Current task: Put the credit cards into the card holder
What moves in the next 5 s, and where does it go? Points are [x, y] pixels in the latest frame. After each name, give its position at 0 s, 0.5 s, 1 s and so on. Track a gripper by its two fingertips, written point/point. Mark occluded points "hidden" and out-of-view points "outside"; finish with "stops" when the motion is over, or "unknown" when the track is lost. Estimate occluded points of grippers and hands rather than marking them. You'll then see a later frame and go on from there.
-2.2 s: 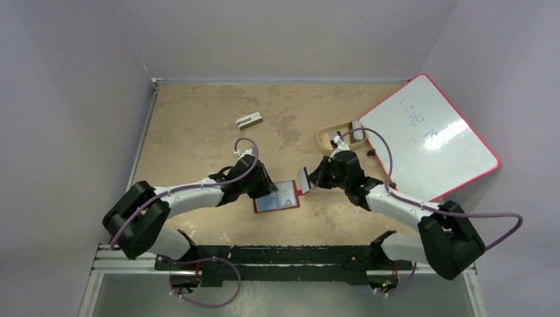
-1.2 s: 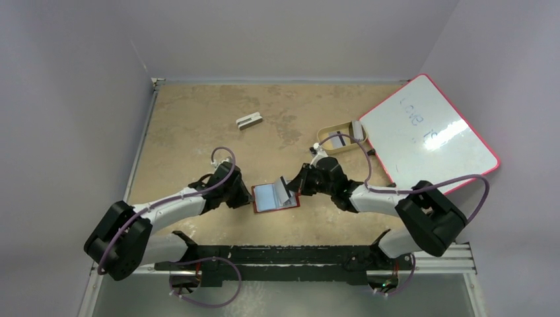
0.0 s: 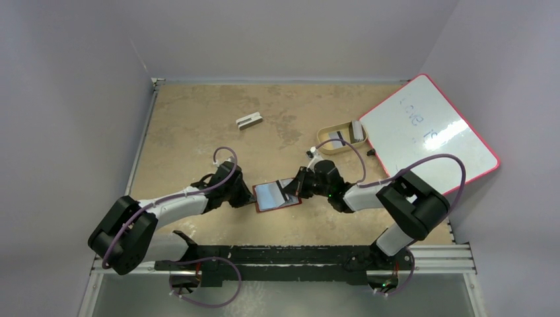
red card holder: [277, 195] [280, 195] [283, 194] [284, 196] [285, 196] [285, 197] [285, 198] [284, 199] [286, 198] [290, 196] [293, 194]
silver card with black stripe: [283, 192] [285, 193] [287, 193] [289, 194] [290, 195] [289, 196] [288, 197] [287, 198] [288, 198] [291, 196] [294, 194]
robot's left gripper: [254, 200]/[255, 199] [256, 198]/[257, 198] [258, 199]/[259, 198] [261, 199]/[262, 199] [262, 199]/[262, 199] [261, 200]/[262, 199] [261, 200]/[262, 199] [257, 200]/[261, 197] [259, 200]/[265, 195] [268, 198]/[273, 193] [274, 191]/[278, 187]
robot's right gripper: [282, 190]/[282, 190] [282, 190]/[282, 190] [284, 190]/[284, 190] [284, 189]/[290, 190] [278, 193]/[283, 193] [280, 195]/[285, 195] [280, 195]/[282, 195] [281, 192]/[286, 192] [295, 190]/[300, 190] [301, 188]/[306, 188] [301, 187]/[305, 187]

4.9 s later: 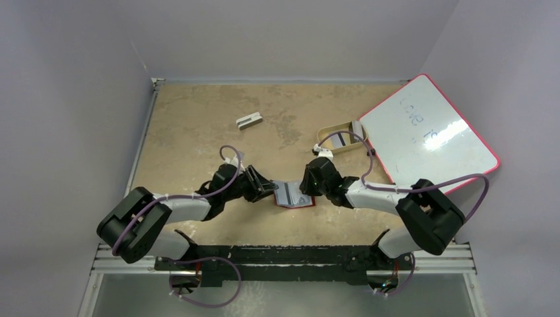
robot's left gripper: [273, 191]/[277, 187] [275, 192]/[277, 190] [274, 191]/[275, 191] [267, 186]/[268, 186] [265, 193]/[272, 190] [272, 193]/[278, 189] [276, 191]/[277, 191] [270, 187]/[271, 187] [264, 191]/[265, 190] [270, 186]/[270, 186] [272, 187]/[274, 186]
robot's right gripper: [301, 187]/[305, 187] [300, 187]/[304, 187] [300, 187]/[305, 187] [299, 186]/[306, 186] [302, 187]/[309, 187] [303, 190]/[310, 191] [301, 190]/[308, 190] [300, 186]/[307, 187] [289, 185]/[294, 185] [285, 186]/[289, 185] [284, 186]/[288, 185]

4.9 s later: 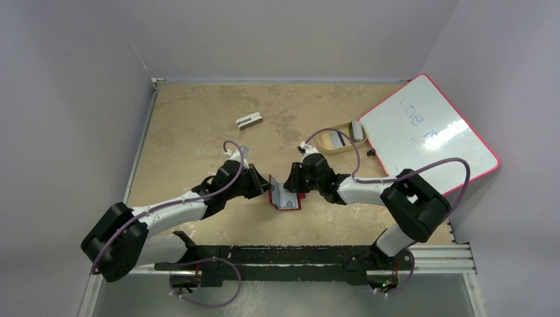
robot's left gripper: [272, 187]/[273, 186] [272, 185]/[273, 185] [269, 188]/[274, 186] [268, 188]/[274, 185] [270, 187]/[272, 186] [268, 187]/[269, 187] [263, 177]/[264, 176] [270, 182]/[271, 182] [263, 184]/[264, 184] [256, 191]/[260, 190] [257, 198]/[261, 196]
robot's right gripper: [284, 186]/[288, 185] [284, 186]/[288, 186] [284, 186]/[288, 186] [284, 186]/[288, 186] [284, 186]/[288, 186] [283, 186]/[288, 186] [288, 165]/[296, 163] [325, 122]/[339, 122] [344, 127]/[359, 125] [350, 128]/[364, 126] [354, 126]/[366, 124]

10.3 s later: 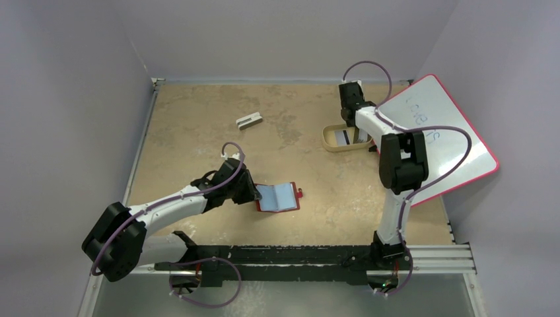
black card: [356, 135] [356, 134] [357, 135] [357, 135] [359, 136] [360, 135] [362, 135] [363, 134] [364, 132] [331, 139] [300, 146]
robot's left gripper: [257, 197]/[260, 196] [256, 197]/[260, 196] [256, 197]/[260, 196] [256, 197]/[260, 196] [256, 197]/[260, 196] [256, 197]/[260, 196] [256, 197]/[260, 196] [256, 197]/[260, 195] [252, 196]/[254, 196] [244, 183]/[250, 180] [266, 161]/[270, 158]
robot's right gripper: [362, 122]/[362, 122] [355, 122]/[374, 120] [362, 126]/[374, 125] [357, 130]/[374, 130] [363, 128]/[369, 128] [364, 129]/[374, 128] [367, 128]/[371, 128] [365, 125]/[365, 125] [361, 116]/[361, 116] [337, 126]/[337, 126] [304, 142]/[304, 142]

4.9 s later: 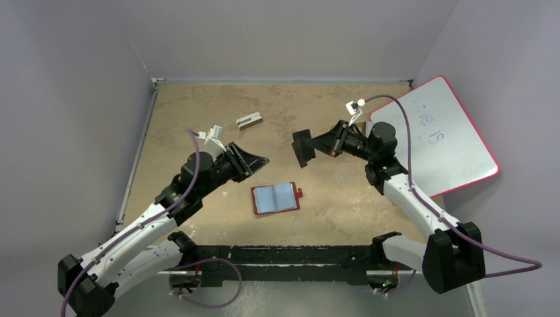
black card: [303, 144] [295, 160] [292, 176] [285, 186] [280, 194] [281, 194] [282, 194] [283, 195] [288, 195] stops
black card: [301, 154] [284, 178] [277, 179] [278, 179] [279, 179] [280, 179] [281, 178] stops
robot's left gripper: [263, 162]/[267, 159] [265, 165]/[270, 162] [255, 185]/[260, 182] [248, 203]/[253, 201] [253, 202]/[257, 200] [255, 202]/[256, 201] stops
robot's right gripper: [307, 141]/[307, 141] [300, 147]/[300, 147] [294, 167]/[294, 167] [281, 191]/[281, 191] [281, 191]/[281, 191] [283, 190]/[283, 190] [282, 191]/[282, 191] [281, 192]/[281, 192] [281, 192]/[286, 193] [282, 189]/[291, 189] [282, 193]/[286, 193]

